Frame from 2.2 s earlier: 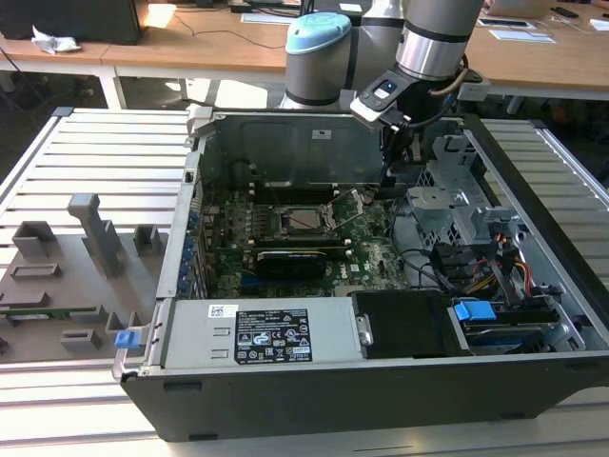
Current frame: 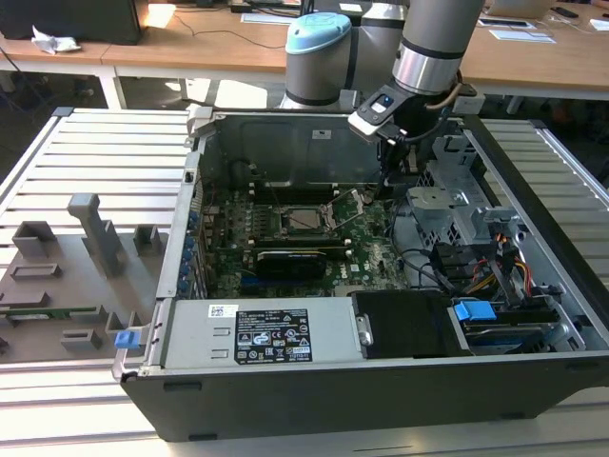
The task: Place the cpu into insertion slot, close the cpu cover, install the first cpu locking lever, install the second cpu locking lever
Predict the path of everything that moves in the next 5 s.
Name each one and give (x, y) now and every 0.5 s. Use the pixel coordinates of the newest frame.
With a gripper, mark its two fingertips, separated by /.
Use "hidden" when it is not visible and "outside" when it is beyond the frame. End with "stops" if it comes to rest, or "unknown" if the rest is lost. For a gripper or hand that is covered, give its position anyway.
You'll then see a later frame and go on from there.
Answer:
gripper: (383, 196)/(383, 195) (382, 200)/(382, 200) (377, 203)/(377, 202) (369, 204)/(369, 203) (366, 204)/(366, 203) (362, 204)/(362, 203) (359, 204)/(359, 203) (354, 204)/(354, 203) stops

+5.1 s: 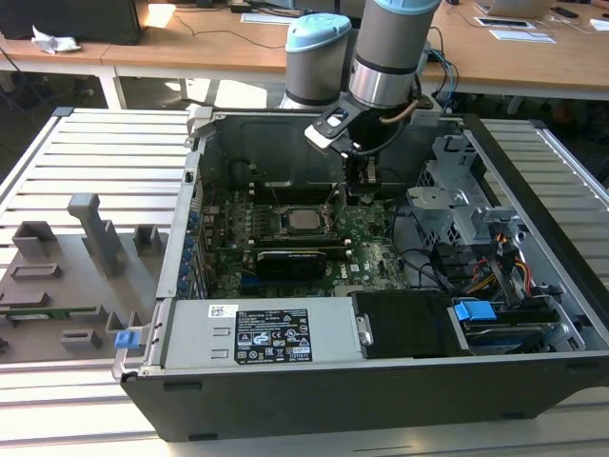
metal CPU socket cover: (336, 203) (334, 202) (333, 202) (331, 202) (329, 202) (328, 202) (321, 206) (307, 218) stops
gripper: (349, 204)/(349, 204) (347, 204)/(347, 204) (345, 204)/(345, 204) (342, 204)/(342, 204) (339, 204)/(339, 204) (338, 204)/(338, 204) (336, 204)/(336, 204) (332, 205)/(332, 204) (319, 211)/(319, 211) (302, 213)/(302, 213) (286, 216)/(286, 215)

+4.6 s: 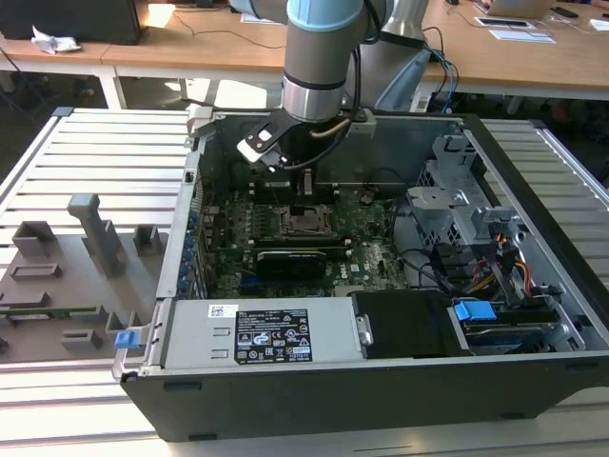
gripper: (297, 214)/(297, 214) (286, 216)/(286, 216) (285, 218)/(285, 218) (285, 219)/(285, 219) (289, 219)/(289, 219) (296, 219)/(296, 219) (297, 211)/(296, 211) (297, 217)/(297, 216) (303, 225)/(303, 224) (320, 224)/(320, 224) (320, 224)/(320, 224)

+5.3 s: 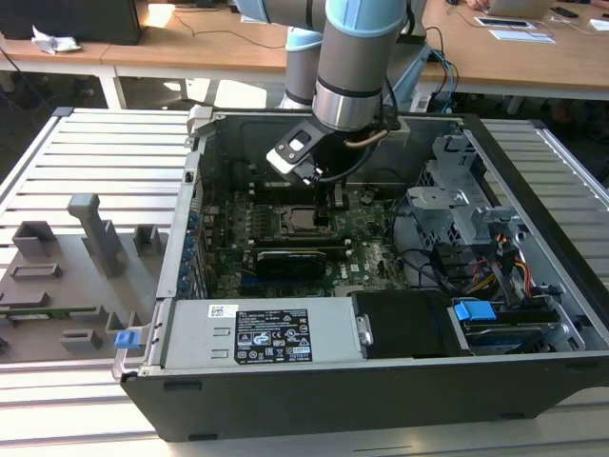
gripper: (321, 224)/(321, 223) (321, 217)/(321, 216) (323, 208)/(323, 208) (324, 201)/(324, 201) (324, 199)/(324, 198) (323, 198)/(323, 198) (318, 198)/(318, 198) (310, 198)/(310, 198) (307, 197)/(307, 197) stops

